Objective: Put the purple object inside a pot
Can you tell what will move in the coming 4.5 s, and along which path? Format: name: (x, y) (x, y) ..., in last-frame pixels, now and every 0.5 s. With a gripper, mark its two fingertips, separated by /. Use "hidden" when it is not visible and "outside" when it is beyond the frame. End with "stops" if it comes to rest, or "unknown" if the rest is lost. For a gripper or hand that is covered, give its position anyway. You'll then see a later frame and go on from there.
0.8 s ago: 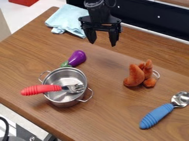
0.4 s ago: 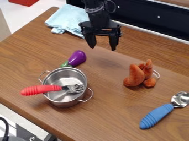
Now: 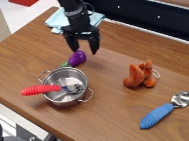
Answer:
purple toy eggplant: (75, 59) (75, 59) (75, 59) (74, 59) (80, 55) (83, 51) (79, 64) (72, 79) (71, 85) (73, 88)
black robot gripper: (75, 52)/(94, 54) (67, 55)/(85, 59) (67, 57)/(84, 62) (67, 58)/(82, 62) (74, 54)/(88, 57) (78, 50)/(93, 52) (75, 62)/(90, 65) (70, 75)/(84, 81) (65, 77)/(83, 82) (66, 74)/(86, 80)

